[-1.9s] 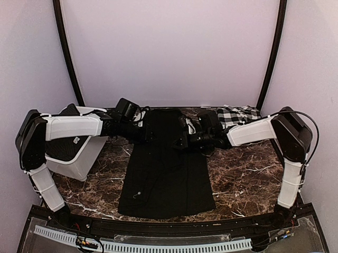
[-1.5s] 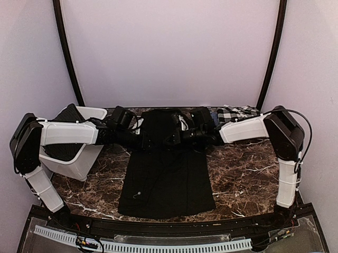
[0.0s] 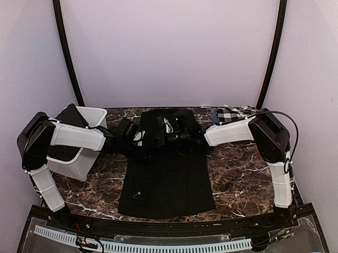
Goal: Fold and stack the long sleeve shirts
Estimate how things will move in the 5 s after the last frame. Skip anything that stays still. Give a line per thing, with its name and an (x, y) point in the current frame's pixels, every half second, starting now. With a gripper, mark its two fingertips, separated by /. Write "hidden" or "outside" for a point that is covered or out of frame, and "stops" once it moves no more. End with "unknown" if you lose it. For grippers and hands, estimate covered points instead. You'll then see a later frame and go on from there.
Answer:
black long sleeve shirt: (167, 169) (167, 167) (166, 165) (166, 163) (165, 160) (165, 159) (166, 158) (167, 156) (168, 155) (168, 155) (171, 154)
left gripper: (151, 159)/(153, 155) (152, 137)/(153, 134) (153, 115)/(154, 112) (153, 94)/(153, 91) (151, 77)/(151, 75) (154, 76)/(154, 74) (159, 71)/(159, 69) (168, 66)/(168, 64) (172, 62)/(172, 60) (172, 61)/(172, 59) (172, 59)/(172, 57)
right gripper: (151, 143)/(150, 139) (171, 136)/(169, 129) (190, 128)/(188, 120) (206, 128)/(203, 118) (207, 162)/(203, 154) (210, 189)/(207, 183) (213, 199)/(210, 193) (221, 193)/(219, 189) (222, 192)/(220, 187) (214, 198)/(212, 193) (223, 190)/(221, 188)

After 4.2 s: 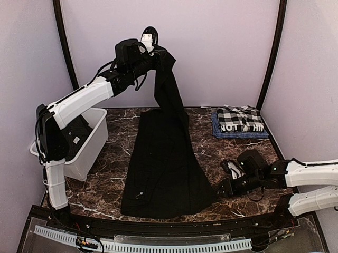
black long sleeve shirt: (168, 155) (169, 155) (172, 153) (174, 152) (173, 159) (172, 165) stops
left gripper: (172, 61)/(172, 59) (172, 61)/(172, 58) (171, 57)/(171, 55) (169, 60)/(169, 57) (169, 90)/(169, 87) (169, 119)/(169, 117) (162, 165)/(163, 164) (150, 166)/(156, 160) (152, 178)/(157, 173) (157, 185)/(161, 181) (162, 185)/(164, 182)
right gripper: (218, 196)/(215, 190) (215, 197)/(213, 193) (226, 186)/(225, 184) (225, 183)/(224, 181) (217, 183)/(216, 180) (210, 182)/(209, 180) (205, 181)/(204, 179) (204, 181)/(203, 179) (205, 182)/(204, 180) (208, 184)/(207, 182) (210, 184)/(208, 182)

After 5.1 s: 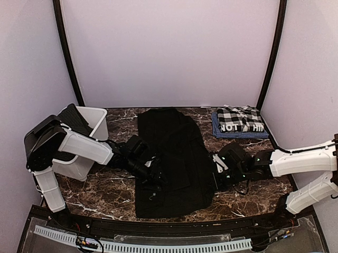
black long sleeve shirt: (172, 166) (173, 166) (173, 166) (173, 166) (171, 157) (170, 154) (165, 154) (163, 155) (163, 156) (164, 160) (165, 168)
left gripper: (163, 184)/(165, 182) (167, 183)/(168, 181) (164, 178)/(165, 176) (166, 156)/(167, 154) (151, 73)/(151, 71) (154, 50)/(153, 48) (149, 51)/(149, 49) (147, 52)/(146, 50) (149, 57)/(148, 55) (152, 73)/(152, 71) (159, 125)/(159, 123)
right gripper: (210, 184)/(209, 182) (211, 185)/(210, 183) (211, 185)/(210, 183) (212, 185)/(211, 183) (215, 185)/(214, 183) (209, 181)/(208, 179) (195, 193)/(194, 190) (186, 199)/(184, 196) (183, 199)/(180, 193) (189, 173)/(184, 166) (192, 143)/(189, 135)

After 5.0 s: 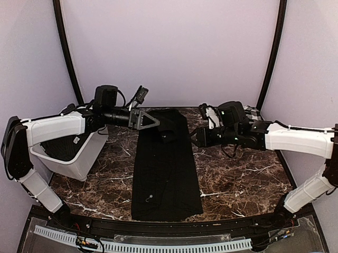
left gripper: (160, 124)/(160, 122) (157, 131)/(158, 129) (155, 126)/(155, 123) (155, 126)/(155, 124) (155, 126)/(155, 124) (155, 126)/(155, 124) (156, 130)/(156, 125) (154, 132)/(156, 123) (151, 133)/(155, 125) (153, 132)/(158, 126) (163, 132)/(167, 128)
right gripper: (192, 143)/(190, 135) (186, 155)/(181, 146) (183, 168)/(179, 162) (177, 161)/(173, 153) (172, 153)/(167, 145) (166, 147)/(162, 138) (163, 150)/(159, 144) (171, 151)/(170, 149) (195, 152)/(194, 150) (213, 154)/(212, 152) (217, 145)/(217, 143)

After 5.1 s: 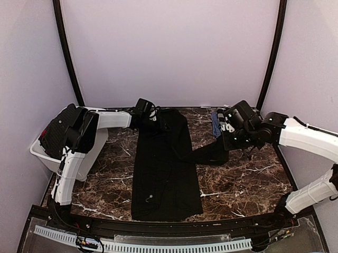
black long sleeve shirt: (170, 167) (170, 167) (170, 167) (172, 166) (173, 166) (173, 167) (171, 167) (167, 167) (165, 167) (165, 163) (165, 161)
left gripper: (165, 132)/(170, 128) (168, 131)/(173, 127) (170, 124)/(175, 120) (167, 124)/(173, 119) (167, 130)/(172, 126) (166, 135)/(171, 131) (168, 133)/(172, 129) (159, 121)/(163, 118) (153, 115)/(157, 111) (149, 112)/(154, 108) (140, 120)/(146, 114)
right gripper: (219, 143)/(218, 141) (220, 144)/(219, 142) (221, 145)/(220, 143) (232, 132)/(231, 130) (242, 138)/(242, 136) (242, 143)/(242, 141) (234, 142)/(233, 140) (199, 132)/(199, 130) (177, 115)/(177, 113) (162, 89)/(162, 87) (158, 78)/(158, 76)

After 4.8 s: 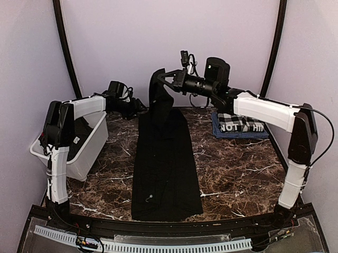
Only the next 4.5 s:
black long sleeve shirt: (165, 161) (165, 162) (166, 164) (168, 166) (170, 165) (171, 166) (170, 167) (170, 167) (169, 167) (167, 167)
left gripper: (140, 114)/(147, 109) (138, 133)/(144, 125) (147, 132)/(153, 125) (158, 129)/(164, 123) (161, 131)/(167, 125) (162, 133)/(168, 128) (169, 130)/(174, 124) (176, 128)/(180, 123) (177, 126)/(181, 122) (165, 121)/(168, 117)
right gripper: (158, 78)/(158, 76) (158, 79)/(158, 77) (182, 107)/(182, 105) (208, 138)/(208, 135) (222, 136)/(222, 134) (228, 141)/(228, 138) (224, 143)/(224, 141) (220, 141)/(220, 139) (213, 137)/(213, 135) (186, 126)/(186, 124)

